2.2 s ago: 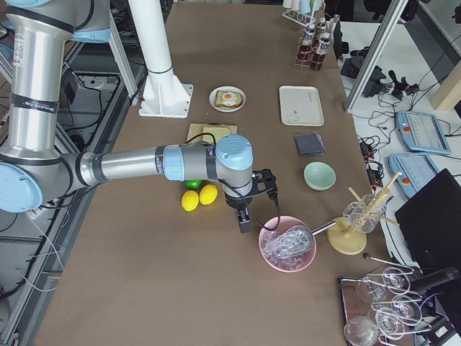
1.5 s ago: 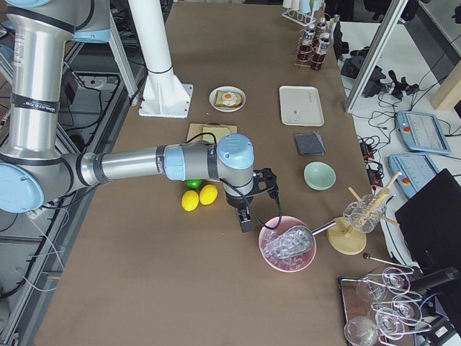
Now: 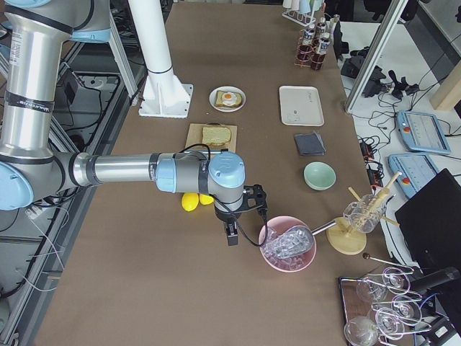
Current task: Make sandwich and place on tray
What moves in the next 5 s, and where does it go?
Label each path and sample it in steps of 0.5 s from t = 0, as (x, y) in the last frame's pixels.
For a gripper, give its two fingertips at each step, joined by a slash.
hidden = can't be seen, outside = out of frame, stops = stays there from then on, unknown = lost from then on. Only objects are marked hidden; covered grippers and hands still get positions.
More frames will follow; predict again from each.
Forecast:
robot's right gripper: (227, 216)/(231, 241) (227, 215)/(231, 240) (225, 216)/(229, 241) (225, 215)/(230, 240) (226, 212)/(231, 237) (227, 211)/(232, 236) (227, 209)/(232, 233) (229, 192)/(234, 216) (229, 165)/(235, 187) (228, 142)/(230, 163) (221, 134)/(222, 152)

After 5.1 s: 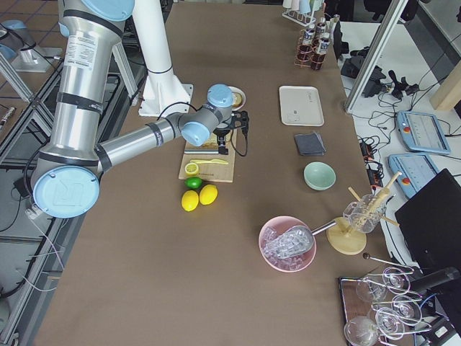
plain bread slice: (217, 135) (217, 135) (217, 135) (217, 135) (217, 134) (218, 130) (220, 122) (224, 108) (226, 103) (227, 98) (228, 95)
robot's right gripper: (221, 133)/(222, 152) (218, 127)/(218, 143) (215, 129)/(215, 141) (213, 135)/(213, 146) (213, 138)/(213, 147) (213, 139)/(213, 141) (216, 125)/(216, 126) (222, 107)/(222, 108) (223, 94)/(222, 95) (223, 93)/(223, 94) (224, 97)/(224, 97)

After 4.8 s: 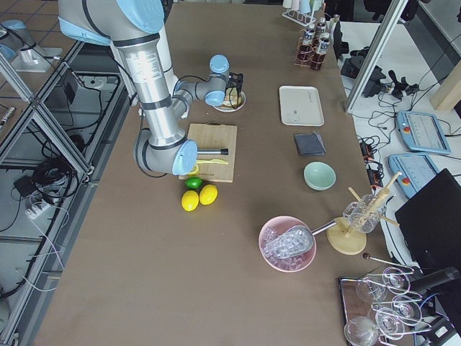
robot's left gripper: outside outside outside (247, 12)/(246, 17) (246, 37)/(246, 42) (239, 58)/(238, 63) (233, 74)/(232, 78) (227, 84)/(226, 88) (225, 87)/(225, 90) (224, 89)/(224, 89) (228, 87)/(228, 87)
robot's right gripper: (224, 95)/(224, 95) (224, 97)/(224, 98) (225, 94)/(224, 103) (237, 99)/(234, 115) (245, 116)/(244, 133) (245, 141)/(245, 160) (238, 162)/(240, 183) (236, 168)/(238, 188) stops

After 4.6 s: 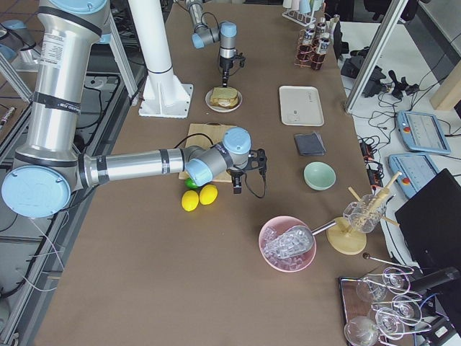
plain bread slice: (224, 94) (239, 90) (257, 86) (280, 88) (295, 94) (298, 96) stops
white round plate: (223, 99) (239, 95) (256, 92) (279, 93) (294, 99) (297, 101) stops
bread slice with fried egg: (225, 99) (240, 95) (257, 92) (280, 93) (296, 99) (299, 101) stops
robot's left gripper: (224, 89)/(224, 89) (231, 86)/(231, 86) (252, 80)/(252, 81) (277, 83)/(277, 83) (290, 90)/(290, 90) (293, 91)/(293, 91) (292, 85)/(295, 88) (278, 62)/(281, 66) (266, 35)/(266, 41) (262, 5)/(258, 13) outside
robot's right gripper: (234, 168)/(236, 189) (234, 167)/(236, 188) (232, 171)/(234, 192) (232, 173)/(236, 194) (233, 173)/(237, 194) (233, 174)/(237, 195) (233, 175)/(236, 197) (232, 178)/(235, 200) (230, 183)/(232, 206) (228, 196)/(231, 220) (220, 221)/(224, 245)

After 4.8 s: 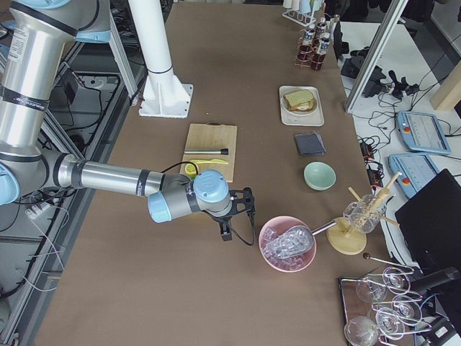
robot's right gripper: (225, 210)/(228, 234) (220, 226)/(224, 251) (224, 228)/(228, 254) (223, 229)/(227, 255) (223, 228)/(227, 253) (225, 225)/(229, 250) (227, 220)/(234, 244) (229, 214)/(236, 238) stops

